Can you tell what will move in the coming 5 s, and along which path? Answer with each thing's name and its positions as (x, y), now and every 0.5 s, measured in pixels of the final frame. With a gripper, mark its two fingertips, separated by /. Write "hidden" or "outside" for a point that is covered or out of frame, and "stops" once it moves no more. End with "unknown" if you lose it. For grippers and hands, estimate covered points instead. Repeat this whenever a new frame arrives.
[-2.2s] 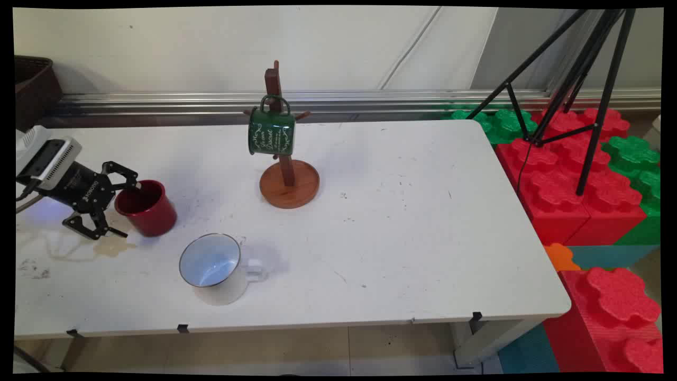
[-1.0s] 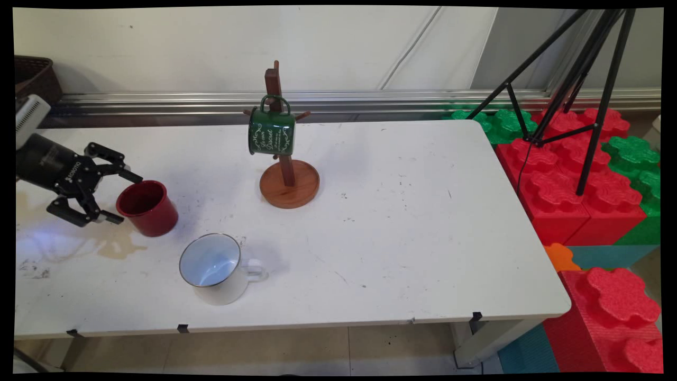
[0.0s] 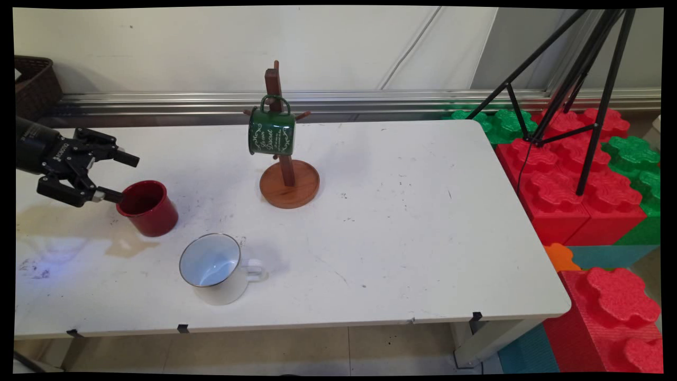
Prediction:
black robot gripper: (137, 162)/(123, 198) (140, 153)/(125, 188) (151, 139)/(136, 172) (169, 131)/(156, 162) (197, 127)/(186, 157) (227, 125)/(219, 154) (243, 125)/(238, 153) (259, 124)/(256, 153) (271, 127)/(271, 152) (273, 138)/(274, 149) (274, 142)/(275, 148)

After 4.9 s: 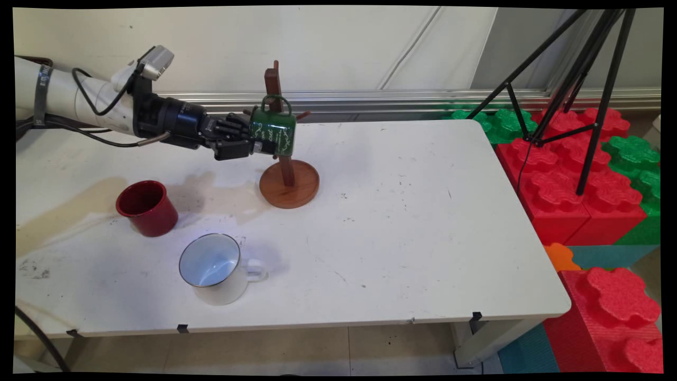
green patterned mug: (272, 131) (269, 128) (256, 130) (234, 135) (212, 139) (196, 139) (192, 140) (195, 144) (201, 148) (205, 151) (208, 154)
black robot gripper: (274, 143)/(275, 148) (270, 142)/(271, 148) (256, 145)/(256, 151) (234, 152)/(233, 158) (212, 156)/(210, 163) (196, 157)/(194, 163) (190, 156)/(188, 163) (192, 159)/(190, 164) (197, 162)/(195, 167) (201, 165)/(199, 170) (203, 168)/(201, 173)

